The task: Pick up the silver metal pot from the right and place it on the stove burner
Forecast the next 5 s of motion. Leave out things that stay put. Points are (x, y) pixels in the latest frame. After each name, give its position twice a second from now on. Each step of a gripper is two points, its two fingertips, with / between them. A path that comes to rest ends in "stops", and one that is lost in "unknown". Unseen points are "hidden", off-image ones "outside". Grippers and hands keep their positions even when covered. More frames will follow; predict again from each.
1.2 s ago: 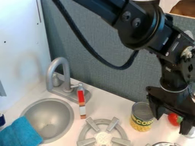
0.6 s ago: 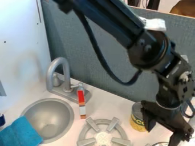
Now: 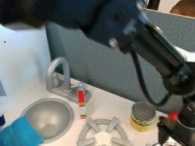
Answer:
silver metal pot lid: (163, 145) (163, 145) (163, 145) (163, 145) (163, 145) (163, 145) (163, 145) hidden (136, 142) (117, 136) (101, 134)
black robot gripper: (161, 145)/(183, 145) (165, 145)/(187, 145) outside outside outside outside outside outside (135, 143)/(141, 144) (114, 138)/(120, 140) (97, 134)/(103, 137)

